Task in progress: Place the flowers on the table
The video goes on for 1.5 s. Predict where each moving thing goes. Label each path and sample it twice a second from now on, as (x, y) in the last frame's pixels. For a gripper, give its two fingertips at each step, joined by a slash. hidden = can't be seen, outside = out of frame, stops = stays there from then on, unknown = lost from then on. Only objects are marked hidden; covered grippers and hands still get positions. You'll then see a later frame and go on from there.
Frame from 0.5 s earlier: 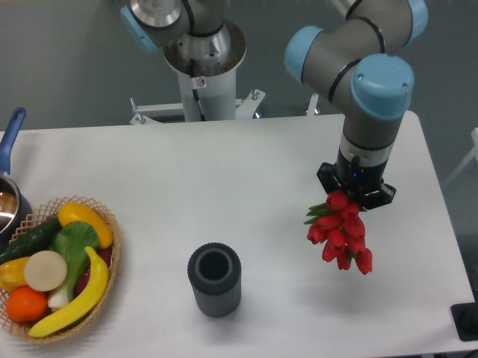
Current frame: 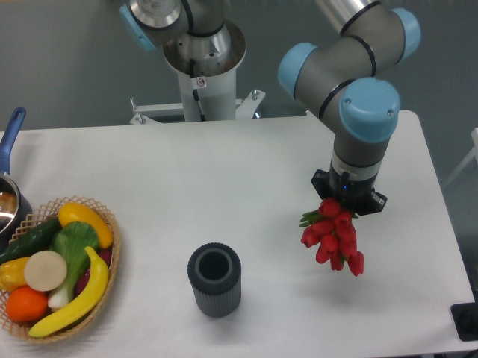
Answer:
red tulip bouquet: (334, 234) (320, 247) (308, 255) (280, 263)
robot gripper: (338, 216)/(349, 219) (326, 230)/(336, 233) (311, 235)/(324, 239) (300, 230)/(331, 243)

